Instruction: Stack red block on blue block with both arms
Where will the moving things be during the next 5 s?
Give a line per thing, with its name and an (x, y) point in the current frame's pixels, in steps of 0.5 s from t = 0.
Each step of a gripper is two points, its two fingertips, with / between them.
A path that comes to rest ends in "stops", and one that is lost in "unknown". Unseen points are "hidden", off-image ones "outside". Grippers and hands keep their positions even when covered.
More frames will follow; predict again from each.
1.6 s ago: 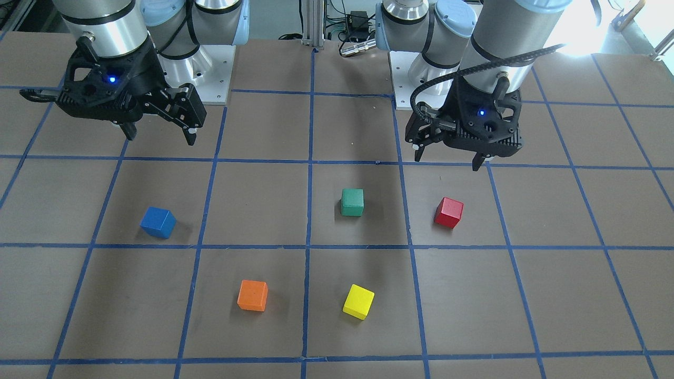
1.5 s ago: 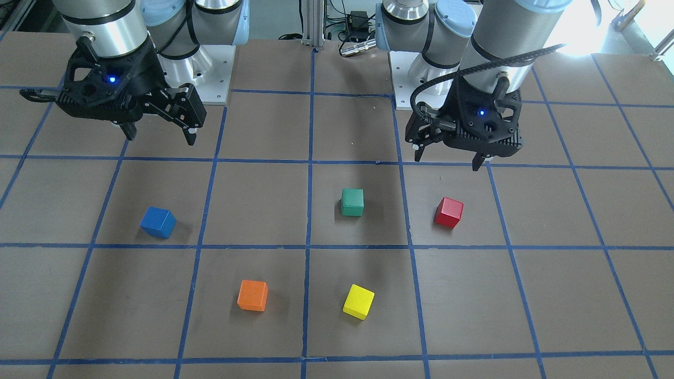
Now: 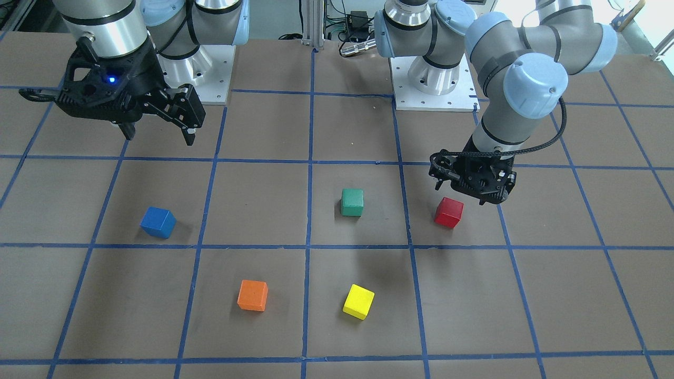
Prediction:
red block: (449, 213) (449, 213) (449, 213) (449, 214) (448, 218) (438, 221) (367, 203) (311, 197) (303, 200) (295, 204) (291, 205)
robot's left gripper: (479, 200)/(439, 187) (482, 206)/(447, 192) (475, 208)/(441, 194) (469, 213)/(435, 203) (459, 219)/(438, 214) (441, 219)/(417, 216) (377, 203)/(352, 199) (322, 193)/(299, 190) (301, 198)/(279, 196) (298, 204)/(277, 203) (310, 205)/(273, 202)

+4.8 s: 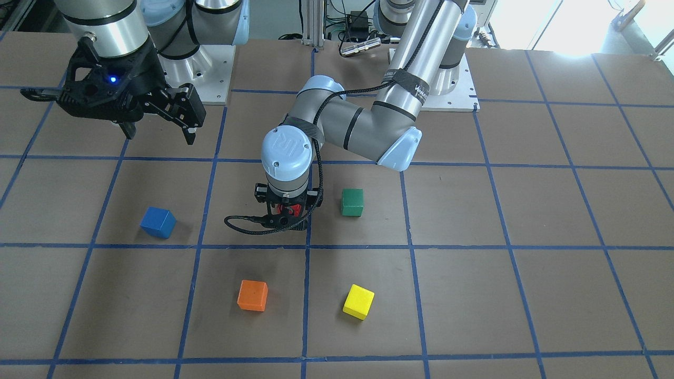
red block: (291, 205) (291, 205) (291, 205) (291, 205) (291, 205) (291, 205) (291, 205) (286, 205) (260, 202) (234, 200) (205, 199)
robot's left gripper: (304, 206)/(277, 204) (319, 207)/(279, 204) (383, 197)/(337, 196) (455, 163)/(403, 160) (465, 155)/(412, 152) (465, 155)/(412, 152) (465, 155)/(412, 152) (464, 163)/(413, 161) (457, 166)/(408, 164) stops
robot's right gripper: (188, 140)/(134, 134) (189, 140)/(135, 134) (201, 141)/(150, 135) (254, 166)/(210, 157) (307, 199)/(270, 189) (307, 201)/(272, 192) (305, 201)/(272, 194) (299, 201)/(279, 197) (297, 201)/(277, 197) (280, 198)/(259, 193) (215, 193)/(192, 188)

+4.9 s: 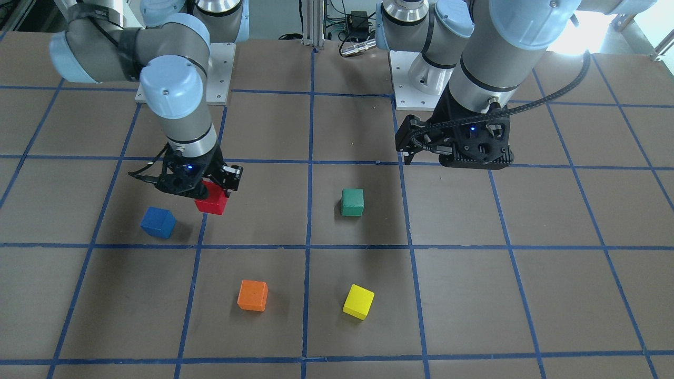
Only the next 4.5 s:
red block: (212, 198) (171, 204) (145, 209) stops
robot's right gripper: (226, 193)/(203, 188) (169, 200)/(145, 195) (159, 205)/(136, 201) (162, 205)/(140, 199) (163, 205)/(142, 199) (163, 207)/(138, 201) (160, 209)/(124, 200) (162, 188)/(116, 180) (187, 151)/(132, 147) (203, 146)/(150, 144)

